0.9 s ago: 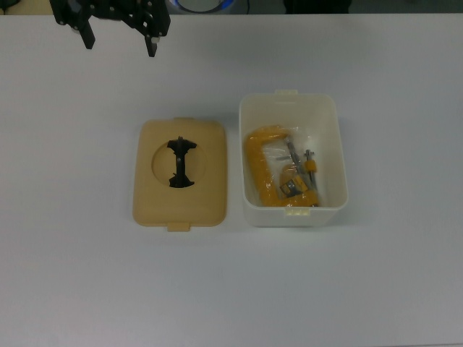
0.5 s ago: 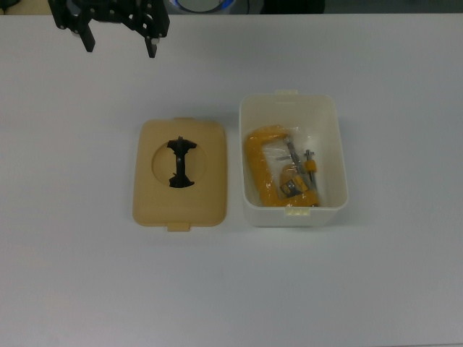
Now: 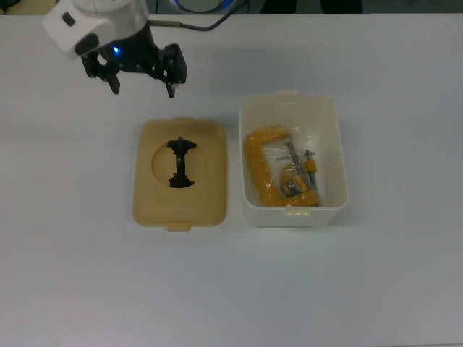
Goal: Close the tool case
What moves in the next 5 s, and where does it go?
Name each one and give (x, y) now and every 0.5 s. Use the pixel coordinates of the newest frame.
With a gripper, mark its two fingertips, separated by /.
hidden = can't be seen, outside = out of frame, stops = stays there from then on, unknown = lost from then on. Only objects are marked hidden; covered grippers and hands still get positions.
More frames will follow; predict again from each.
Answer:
tan case lid with black handle: (180, 173) (180, 173) (180, 173) (180, 173) (179, 172) (170, 161) (159, 128) (184, 115) (226, 112) (253, 126) (273, 137)
gripper: (120, 90)/(170, 94) (142, 125)/(188, 128) (153, 140)/(196, 144) (164, 153)/(200, 158) (174, 158)/(191, 161) (171, 149)/(176, 150) (156, 108)/(162, 109) (175, 91)/(181, 91) (228, 89)/(234, 89) (250, 95)/(256, 96) (273, 120)/(279, 120)

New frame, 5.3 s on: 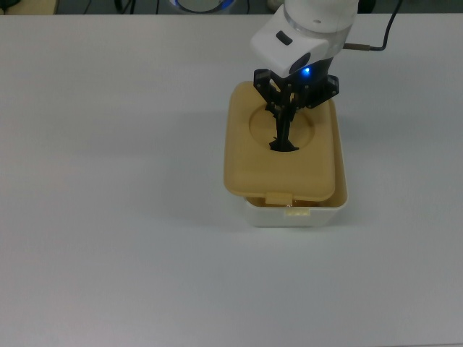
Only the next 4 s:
tan case lid with black handle: (280, 140) (287, 138) (296, 140) (296, 141) (294, 142) (289, 142) stops
gripper: (283, 117)/(289, 118) (290, 116)/(296, 116) (301, 119)/(306, 120) (302, 121)/(308, 121) (300, 122)/(305, 123) (282, 126)/(302, 129) (269, 117)/(314, 123) (243, 72)/(296, 80) (173, 31)/(230, 40)

